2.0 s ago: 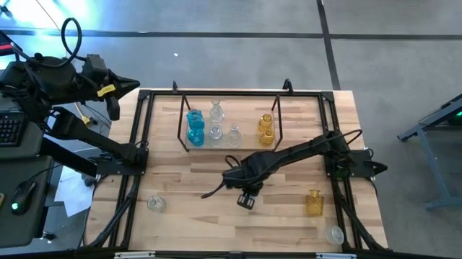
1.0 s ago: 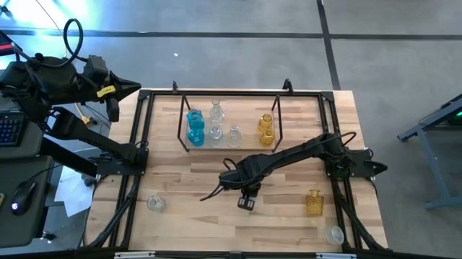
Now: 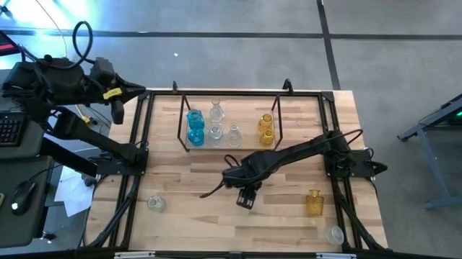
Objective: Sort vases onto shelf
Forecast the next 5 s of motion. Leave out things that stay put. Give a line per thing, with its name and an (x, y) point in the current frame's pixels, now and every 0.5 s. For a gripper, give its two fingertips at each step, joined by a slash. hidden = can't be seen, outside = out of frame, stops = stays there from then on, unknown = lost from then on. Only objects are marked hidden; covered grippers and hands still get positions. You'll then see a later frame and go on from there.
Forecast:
robot's left gripper: (147, 89)/(147, 89) (173, 114)/(173, 115) (221, 145)/(220, 154) (244, 171)/(243, 181) (254, 186)/(253, 196) (254, 186)/(254, 195) (251, 183)/(251, 192) (253, 186)/(254, 195) (253, 189)/(254, 198) (252, 186)/(253, 195) (255, 185)/(256, 194)
robot's right gripper: (247, 195)/(250, 186) (249, 163)/(255, 153) (281, 127)/(287, 116) (296, 119)/(301, 107) (307, 116)/(311, 104) (310, 116)/(313, 104) (310, 118)/(313, 106) stops

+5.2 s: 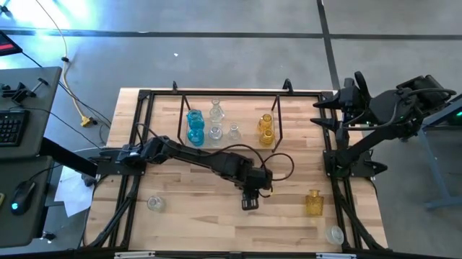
blue glass vase: hidden hidden hidden hidden hidden hidden hidden (227, 119) (207, 85) (203, 85) (200, 86)
robot's left gripper: (255, 184)/(256, 193) (252, 180)/(253, 189) (251, 181)/(252, 191) (251, 185)/(252, 194) (251, 183)/(252, 190) (251, 184)/(251, 184) (250, 168)/(250, 169) (224, 117)/(224, 117) (191, 73)/(191, 73) (194, 71)/(194, 71) (199, 80)/(199, 80)
robot's right gripper: (310, 120)/(313, 108) (310, 120)/(313, 108) (311, 121)/(313, 109) (311, 121)/(313, 109) (311, 121)/(313, 109) (311, 123)/(313, 110) (311, 123)/(313, 110) (311, 123)/(313, 110) (310, 112)/(314, 101) (300, 111)/(306, 101) (300, 113)/(306, 102)

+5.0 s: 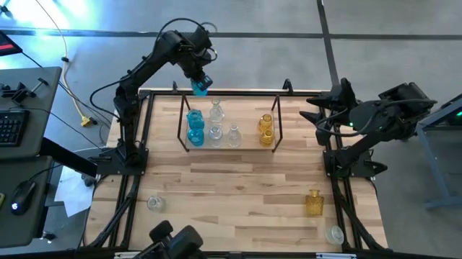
blue glass vase: (200, 86) (198, 93) (197, 100) (196, 105) (196, 108) stops
robot's left gripper: (199, 80)/(199, 80) (192, 89)/(192, 90) (193, 97)/(193, 98) (195, 101)/(195, 101) (196, 101)/(196, 102) (197, 103)/(197, 103) (199, 102)/(199, 102) (197, 102)/(198, 102) (199, 104)/(200, 104) (199, 105)/(200, 106) (198, 105)/(201, 108)

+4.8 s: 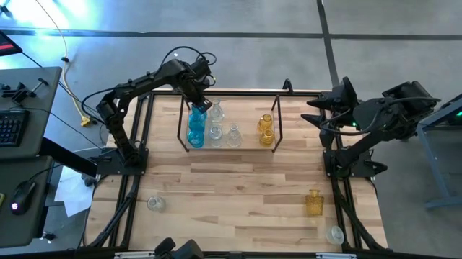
robot's left gripper: (198, 104)/(200, 106) (198, 105)/(202, 108) (201, 96)/(205, 100) (208, 74)/(212, 78) (202, 73)/(206, 77) (203, 95)/(205, 102) (202, 106)/(204, 113) (202, 111)/(204, 118) stops
robot's right gripper: (301, 116)/(306, 105) (301, 115)/(306, 104) (301, 115)/(306, 105) (301, 130)/(304, 118) (304, 161)/(306, 151) (315, 206)/(319, 199) (315, 193)/(316, 186) (314, 189)/(314, 184) stops

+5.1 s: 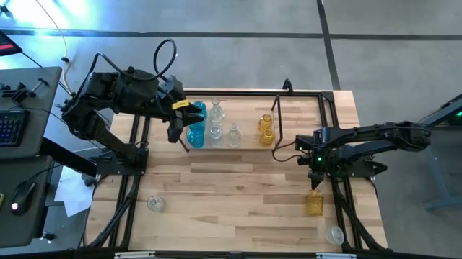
robot's right gripper: (313, 189)/(314, 185) (315, 193)/(316, 189) (312, 195)/(313, 190) (319, 199)/(320, 195) (317, 197)/(318, 197) (315, 197)/(315, 197) (313, 195)/(313, 195) (312, 196)/(313, 191) (314, 198)/(315, 193) (312, 199)/(312, 194) (317, 205)/(318, 198)

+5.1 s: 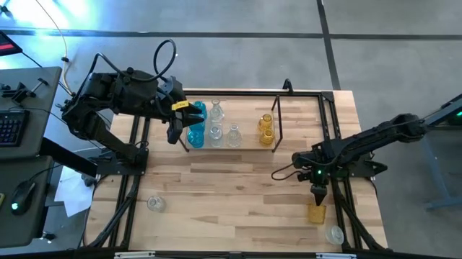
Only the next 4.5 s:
amber glass vase: (317, 212) (317, 214) (317, 214) (320, 216) (316, 217) (307, 215) (296, 213) (292, 213) (299, 213) (305, 214)
robot's left gripper: (202, 112)/(204, 119) (202, 109)/(205, 115) (204, 111)/(206, 118) (204, 111)/(206, 118) (204, 111)/(206, 118) (204, 111)/(206, 118) (204, 111)/(206, 118) (220, 142)/(223, 150) (207, 122)/(211, 130) (200, 114)/(204, 122)
robot's right gripper: (317, 206)/(318, 199) (316, 208)/(317, 201) (316, 208)/(317, 202) (316, 205)/(316, 205) (316, 204)/(316, 204) (307, 201)/(307, 201) (305, 198)/(305, 198) (291, 196)/(291, 191) (277, 181)/(284, 179) (299, 182)/(309, 179)

